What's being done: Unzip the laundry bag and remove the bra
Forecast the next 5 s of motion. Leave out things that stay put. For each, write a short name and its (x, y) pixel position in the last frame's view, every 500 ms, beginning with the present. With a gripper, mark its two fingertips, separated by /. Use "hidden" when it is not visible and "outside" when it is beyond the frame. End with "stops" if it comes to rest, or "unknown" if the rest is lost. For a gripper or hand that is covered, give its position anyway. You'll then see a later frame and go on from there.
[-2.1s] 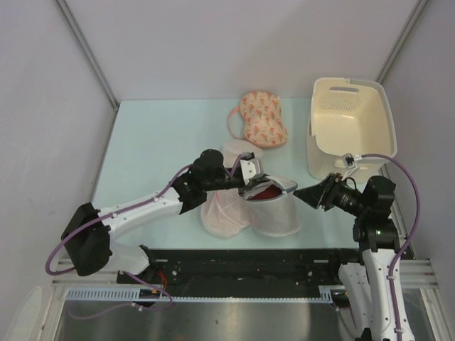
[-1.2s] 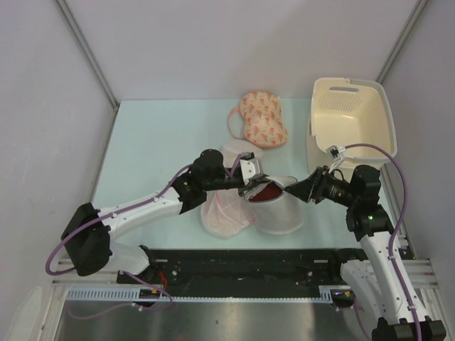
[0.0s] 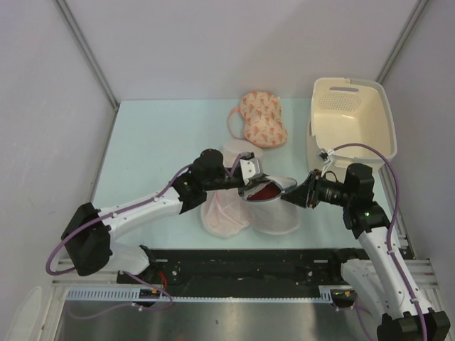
white mesh laundry bag with grey zipper: (272, 205) (272, 204) (278, 200) (271, 201) (256, 198) (248, 195) (243, 192) (242, 191) (244, 182) (247, 170) (246, 174)
dark maroon bra: (266, 194) (266, 193) (271, 193) (267, 194) (255, 196) (249, 194) (244, 192) (243, 195) (245, 189) (250, 178) (253, 181)
robot's left gripper: (270, 179)/(270, 179) (270, 178)/(270, 178) (269, 178)/(269, 178) (262, 178)/(262, 178) (254, 174)/(254, 174) (242, 172)/(242, 172) (240, 166)/(240, 166) (245, 171)/(245, 171) (239, 150)/(239, 150) (246, 143)/(246, 143) (243, 147)/(243, 147)
robot's right gripper: (281, 196)/(284, 194) (282, 193)/(282, 193) (293, 185)/(293, 185) (295, 180)/(295, 180) (275, 179)/(275, 179) (267, 172)/(267, 172) (267, 170)/(267, 170) (256, 171)/(256, 171) (277, 155)/(285, 155) (272, 171)/(286, 171) (251, 179)/(269, 179)

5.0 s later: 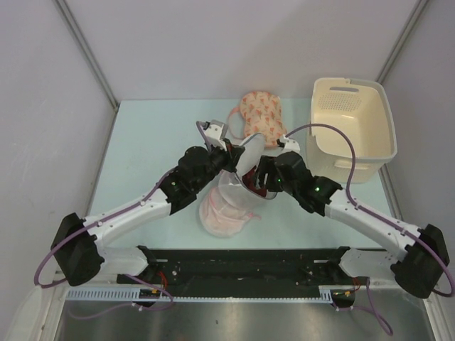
white mesh laundry bag with grey zipper: (246, 174) (245, 173) (255, 176) (257, 183) (257, 183) (257, 185) (256, 185) (253, 186) (251, 186) (253, 188) (260, 191)
dark maroon bra: (253, 181) (254, 181) (270, 158) (305, 125) (369, 81) (344, 119) (337, 130) stops
bright red bra: hidden hidden hidden (260, 189) (261, 191) (262, 192) (261, 191) (259, 193) (257, 196) hidden (265, 182)
robot's left gripper: (244, 147)/(244, 147) (241, 149)/(241, 149) (236, 151)/(236, 151) (237, 157)/(237, 157) (237, 159)/(237, 159) (237, 161)/(237, 161) (232, 163)/(232, 163) (231, 164)/(231, 164) (229, 165)/(229, 165) (229, 167)/(229, 167) (229, 169)/(229, 169)
robot's right gripper: (252, 178)/(269, 178) (255, 180)/(255, 180) (284, 155)/(284, 155) (325, 104)/(325, 104) (405, 58)/(405, 58) (368, 78)/(388, 95) (286, 129)/(295, 128) (254, 185)/(262, 183) (246, 202)/(262, 199) (252, 201)/(252, 200) (260, 180)/(260, 180)

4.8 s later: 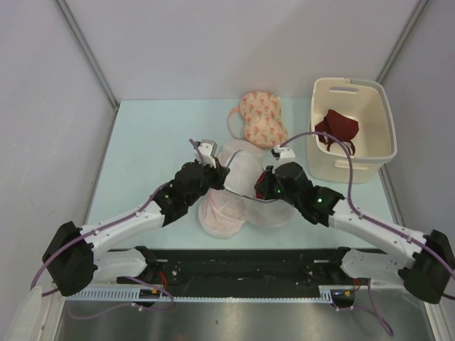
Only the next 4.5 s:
white mesh laundry bag with grey zipper: (257, 190) (265, 192) (260, 198) (257, 202) (255, 190) (247, 154) (200, 129) (181, 135) (169, 145) (169, 145)
bright red bra: (264, 187) (266, 169) (279, 106) (348, 90) (349, 115) (336, 124) stops
robot's left gripper: (228, 168)/(228, 168) (231, 170)/(231, 170) (236, 174)/(236, 174) (234, 176)/(234, 176) (231, 163)/(231, 163) (227, 126)/(227, 126) (174, 100)/(174, 100) (152, 108)/(152, 108) (142, 114)/(167, 108) (183, 154)/(208, 156)
robot's right gripper: (258, 186)/(258, 186) (260, 166)/(260, 166) (294, 102)/(294, 102) (362, 53)/(362, 53) (357, 85)/(368, 95) (354, 88)/(374, 103) (315, 119)/(340, 128) (294, 158)/(319, 163) (291, 160)/(316, 165) (298, 163)/(324, 167)

